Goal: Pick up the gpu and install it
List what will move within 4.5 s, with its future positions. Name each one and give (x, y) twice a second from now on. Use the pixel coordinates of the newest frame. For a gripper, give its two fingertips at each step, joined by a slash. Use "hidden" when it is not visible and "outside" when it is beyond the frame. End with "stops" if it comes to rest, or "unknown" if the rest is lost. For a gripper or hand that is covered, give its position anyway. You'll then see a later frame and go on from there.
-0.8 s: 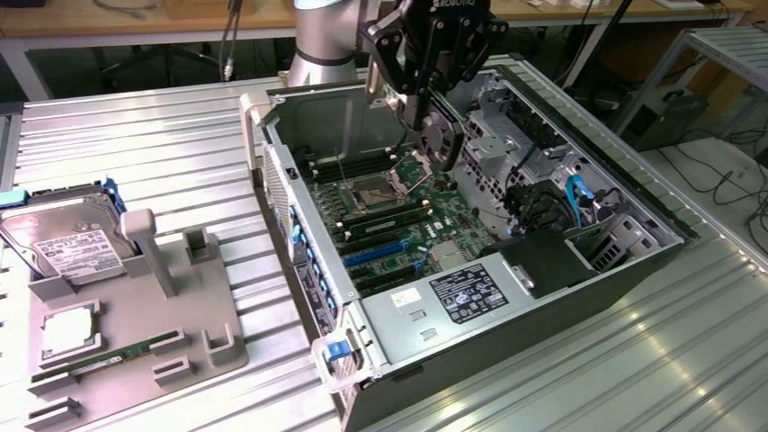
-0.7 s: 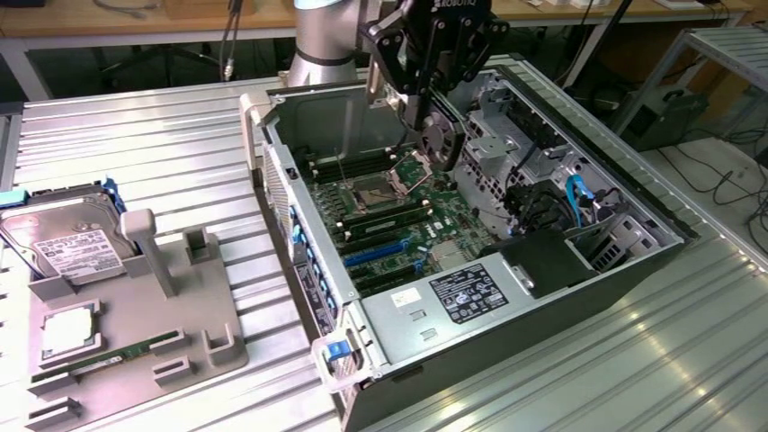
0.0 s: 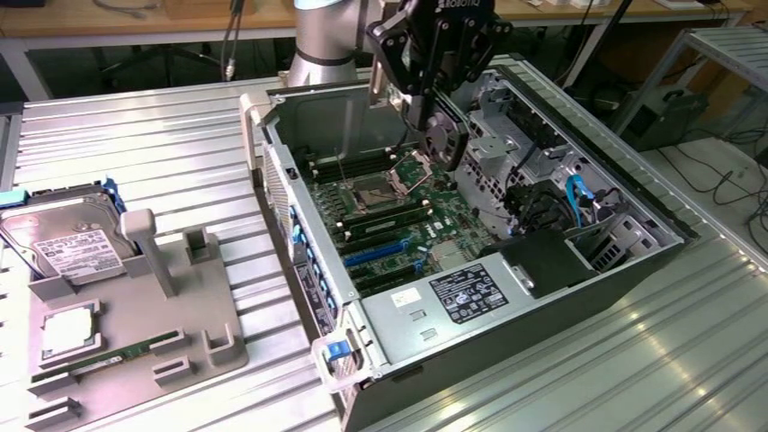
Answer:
graphics card with fan: (426, 114) (430, 114) (436, 114) (447, 112) stops
gripper: (434, 121)/(419, 124) (437, 121)/(422, 125) (442, 122)/(427, 125) (461, 121)/(447, 124) (462, 121)/(448, 124) stops

